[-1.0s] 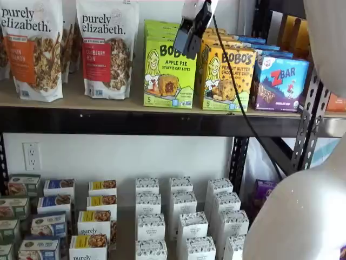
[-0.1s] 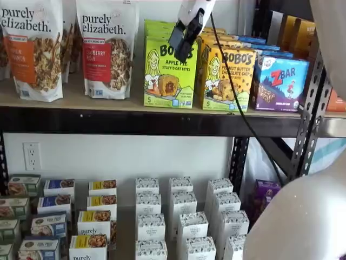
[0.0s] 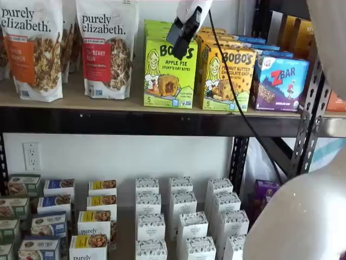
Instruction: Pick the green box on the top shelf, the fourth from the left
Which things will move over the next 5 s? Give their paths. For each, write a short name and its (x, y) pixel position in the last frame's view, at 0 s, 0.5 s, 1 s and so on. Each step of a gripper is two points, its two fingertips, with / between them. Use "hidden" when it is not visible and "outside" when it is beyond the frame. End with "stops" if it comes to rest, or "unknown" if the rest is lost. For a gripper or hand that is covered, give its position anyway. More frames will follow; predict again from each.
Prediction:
robot gripper: (178, 57)/(171, 42) (171, 45)/(166, 32) (166, 45)/(163, 30) (167, 51)/(163, 36) (169, 57)/(165, 42) (170, 62)/(167, 47) (171, 65)/(167, 51) (170, 67)/(168, 55) (169, 67)/(168, 60) stops

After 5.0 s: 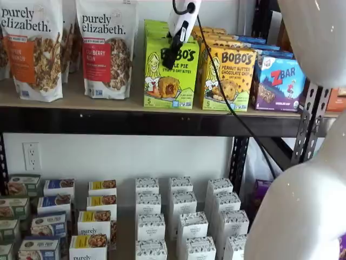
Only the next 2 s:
green Bobo's apple pie box: (170, 74) (170, 74) (171, 73) (173, 70) (181, 67)
robot gripper: (168, 67)/(168, 60) (167, 66)/(167, 60) (168, 66)/(168, 59) (169, 63)/(169, 57) (178, 57)/(177, 51)

